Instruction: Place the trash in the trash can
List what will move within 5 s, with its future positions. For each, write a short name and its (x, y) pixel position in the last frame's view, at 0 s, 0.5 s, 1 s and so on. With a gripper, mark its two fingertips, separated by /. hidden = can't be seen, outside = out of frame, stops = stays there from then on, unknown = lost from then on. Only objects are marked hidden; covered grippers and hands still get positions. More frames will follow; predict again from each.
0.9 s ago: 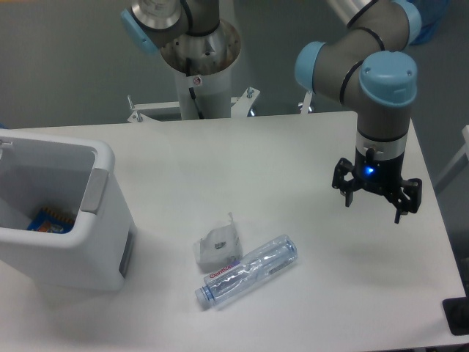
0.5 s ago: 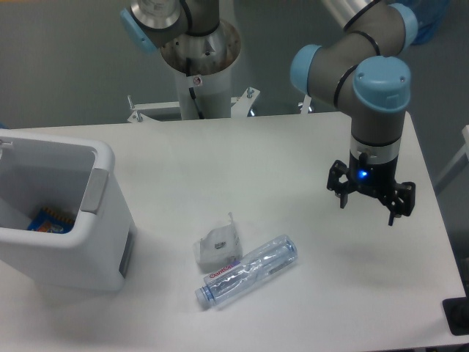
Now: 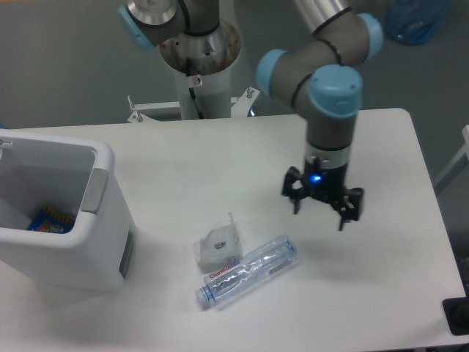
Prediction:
crumpled white plastic wrapper: (218, 246) (218, 246) (218, 247) (195, 245) (187, 249) (164, 241) (102, 200) (53, 206) (57, 218) (64, 221) (64, 221)
gripper: (341, 226)/(300, 211) (258, 232)/(223, 213) (236, 240)/(209, 223) (223, 241)/(223, 241) (216, 243)/(216, 243) (202, 242)/(202, 242) (152, 193)/(152, 193) (91, 184)/(62, 166) (115, 192)/(65, 164) (244, 252)/(196, 234) (277, 279)/(232, 267)

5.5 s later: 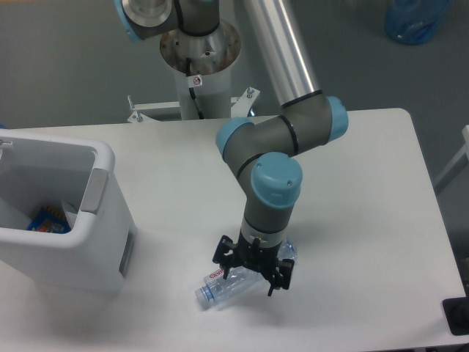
clear plastic water bottle: (248, 271) (248, 272) (249, 273) (248, 274) (241, 272) (242, 273) (219, 276) (153, 252) (88, 227) (22, 203) (22, 216)
gripper: (272, 294)/(232, 278) (254, 287)/(217, 269) (256, 288)/(221, 267) (257, 291)/(227, 273) (247, 289)/(227, 277) (249, 287)/(227, 276) (237, 287)/(207, 276) (140, 250)/(108, 228) (25, 214)/outside outside (80, 216)/(29, 173)

